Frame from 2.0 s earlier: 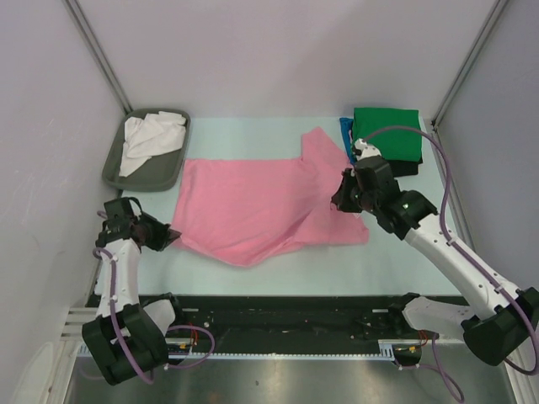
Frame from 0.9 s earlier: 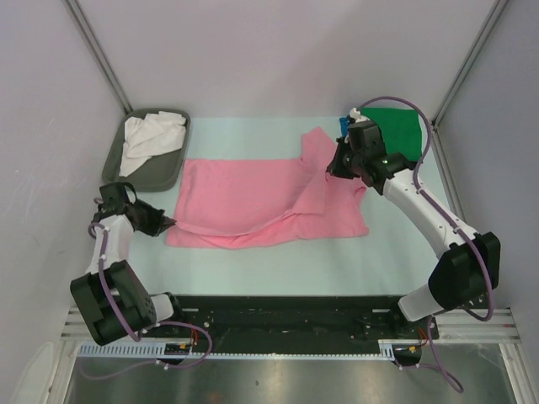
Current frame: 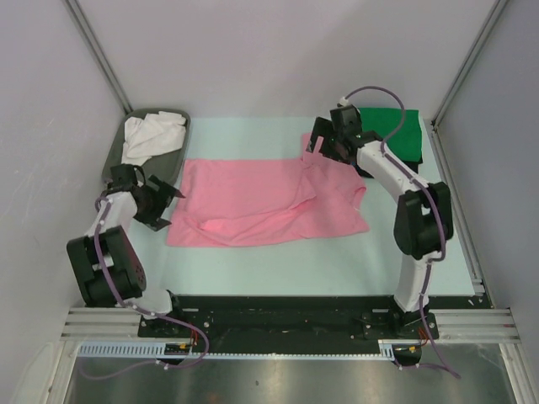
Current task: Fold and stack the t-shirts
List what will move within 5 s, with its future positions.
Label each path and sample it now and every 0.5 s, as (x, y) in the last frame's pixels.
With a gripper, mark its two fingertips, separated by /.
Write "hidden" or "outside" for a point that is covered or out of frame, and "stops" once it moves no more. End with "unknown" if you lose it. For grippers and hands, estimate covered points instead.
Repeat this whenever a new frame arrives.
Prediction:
pink t-shirt: (271, 198) (271, 198) (271, 198) (271, 198) (276, 201) (282, 204) (288, 207) stops
robot's left gripper: (170, 221)/(184, 198) (178, 247)/(192, 225) (180, 246)/(194, 225) (180, 248)/(194, 227) (180, 248)/(195, 227) (180, 248)/(195, 228) (189, 258)/(200, 239) (187, 264)/(194, 248) (190, 242)/(190, 242) (191, 237)/(191, 237) (193, 242)/(193, 242)
robot's right gripper: (309, 149)/(334, 157) (346, 206)/(374, 214) (350, 211)/(373, 219) (355, 215)/(363, 217) (367, 225)/(367, 225) (384, 241)/(384, 241) (377, 226)/(401, 243) (369, 212)/(391, 229) (366, 218)/(389, 234) (364, 238)/(383, 255) (371, 244)/(382, 261)

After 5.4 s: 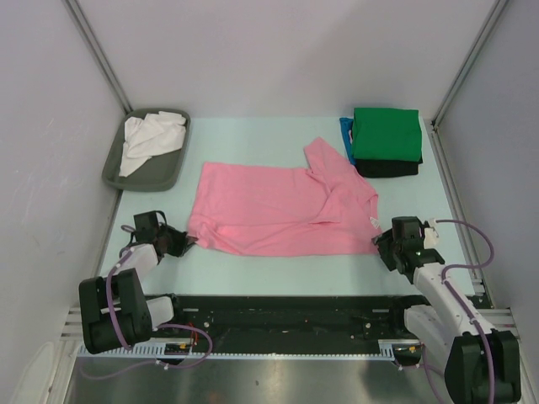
pink t-shirt: (286, 207) (289, 205) (293, 206) (297, 214) (297, 221) stops
robot's left gripper: (195, 240)/(195, 240) (194, 241)/(194, 241) (187, 234)/(187, 234) (189, 256)/(191, 253) (183, 262)/(191, 235) (181, 238)/(188, 212) (182, 234)/(189, 209) (184, 235)/(191, 210) stops
robot's right gripper: (374, 240)/(383, 255) (385, 247)/(385, 247) (410, 230)/(410, 230) (406, 246)/(408, 251) (390, 219)/(405, 244) (339, 210)/(357, 229) (345, 213)/(363, 230) (344, 224)/(359, 237) (346, 228)/(352, 234) (337, 223)/(337, 223) (312, 195)/(331, 209)

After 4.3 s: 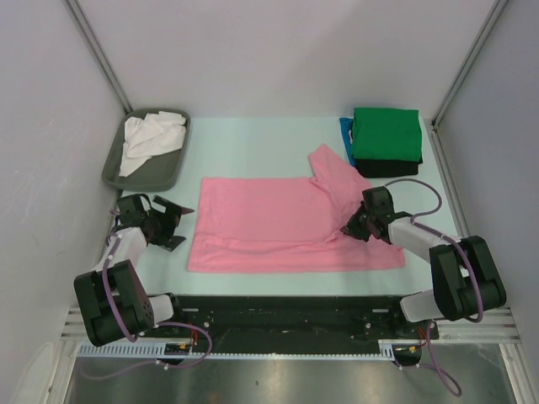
robot's left gripper: (185, 237)/(192, 211) (185, 238)/(193, 213) (185, 211)/(198, 189) (183, 192)/(202, 177) (198, 186)/(213, 178) (202, 185)/(212, 180) (205, 185)/(205, 185) (201, 197)/(201, 197) (201, 207)/(201, 207) stops
robot's right gripper: (342, 230)/(342, 230) (315, 204)/(333, 217) (324, 144)/(345, 156) (323, 145)/(348, 153) (322, 152)/(345, 159) (323, 153)/(347, 160) (326, 145)/(350, 153) (321, 134)/(344, 140) (317, 141)/(337, 145) (320, 146)/(329, 147) (326, 147)/(326, 147)

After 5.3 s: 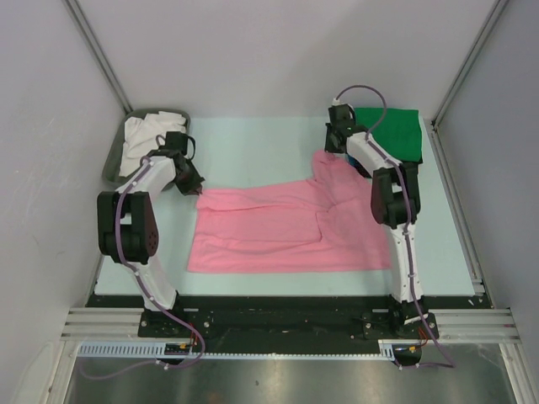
pink t-shirt: (299, 223) (298, 224) (295, 229) (296, 238) (296, 241) (296, 242) (296, 242) (296, 241) (296, 241) (300, 239) (304, 238)
robot's left gripper: (199, 193)/(199, 193) (199, 187)/(199, 187) (195, 187)/(195, 187) (193, 210)/(193, 210) (189, 235)/(208, 221) (202, 208)/(220, 195) (205, 221)/(223, 208) (206, 228)/(222, 215) (209, 221)/(217, 213) (204, 217)/(207, 215) (199, 212)/(201, 210)
robot's right gripper: (332, 149)/(332, 149) (358, 146)/(358, 146) (377, 177)/(377, 177) (384, 218)/(384, 218) (362, 234)/(393, 244) (374, 205)/(400, 219) (382, 202)/(397, 214) (383, 197)/(397, 210) (384, 203)/(391, 209) (392, 207)/(392, 207) (392, 193)/(404, 205)

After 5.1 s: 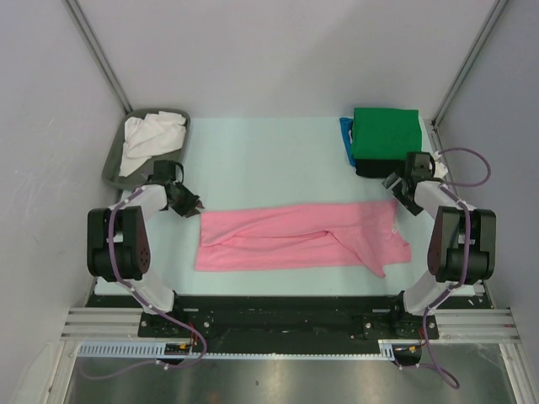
robot's left gripper: (199, 211)/(202, 207) (197, 219)/(207, 209) (206, 243)/(215, 234) (206, 242)/(214, 234) (206, 242)/(214, 233) (206, 244)/(215, 236) (207, 244)/(215, 236) (207, 245)/(215, 237) stops
robot's right gripper: (389, 187)/(409, 206) (347, 168)/(373, 181) (319, 207)/(345, 216) (353, 220)/(375, 237) (353, 218)/(368, 231) (355, 226)/(359, 230) (352, 221)/(352, 221) (323, 251)/(342, 255) (379, 218)/(403, 237) (386, 222)/(403, 238) (390, 216)/(390, 216)

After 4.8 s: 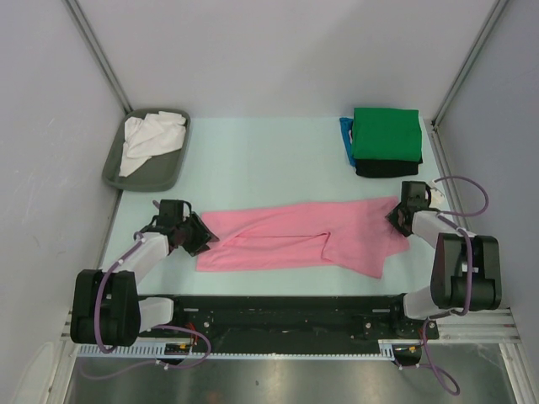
pink t-shirt: (306, 237) (294, 224) (281, 212) (273, 202) (272, 199) (271, 199) (270, 199) (269, 199) (269, 199) (271, 201) (289, 209)
robot's left gripper: (209, 247)/(217, 239) (209, 245)/(217, 237) (205, 240)/(213, 231) (205, 236)/(213, 227) (200, 236)/(215, 220) (195, 237)/(213, 218) (193, 234)/(211, 216) (189, 236)/(208, 217) (190, 239)/(208, 221) (189, 240)/(207, 221) (201, 247)/(219, 230)
robot's right gripper: (391, 221)/(399, 228) (365, 200)/(365, 200) (320, 169)/(320, 169) (307, 140)/(307, 140) (328, 97)/(337, 114) (272, 174)/(289, 177) (259, 271)/(284, 272) (231, 264)/(251, 269) (237, 272)/(241, 273) (242, 274)/(242, 274) (306, 289)/(306, 289)

